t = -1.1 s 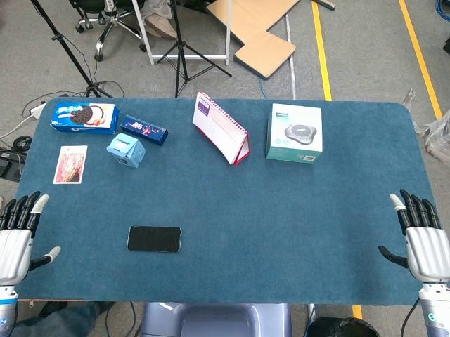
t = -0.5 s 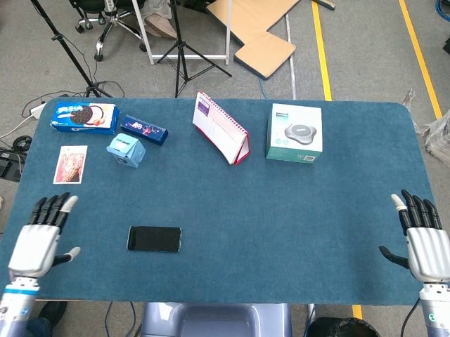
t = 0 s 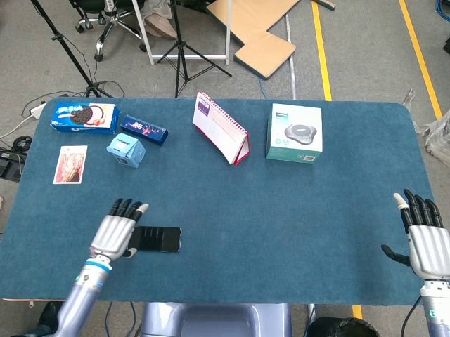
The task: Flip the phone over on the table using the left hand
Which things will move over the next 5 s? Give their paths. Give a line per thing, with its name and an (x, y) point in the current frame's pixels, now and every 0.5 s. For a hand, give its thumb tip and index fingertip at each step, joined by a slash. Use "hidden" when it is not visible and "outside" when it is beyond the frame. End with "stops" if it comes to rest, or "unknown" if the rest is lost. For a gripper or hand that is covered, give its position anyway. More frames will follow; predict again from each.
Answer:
smartphone with light blue case: (154, 239) (154, 239) (154, 239) (154, 239) (152, 236) (156, 226) (172, 216) (165, 218) (153, 225) (145, 237) (145, 237)
left robot hand: (134, 250)/(147, 205) (161, 260)/(179, 219) (166, 261)/(187, 222) (165, 259)/(184, 220) (162, 253)/(179, 221) (168, 240)/(176, 206) (173, 226)/(172, 191) (160, 222)/(160, 189) (157, 228)/(158, 194) (143, 221)/(139, 182) (107, 212)/(95, 162)

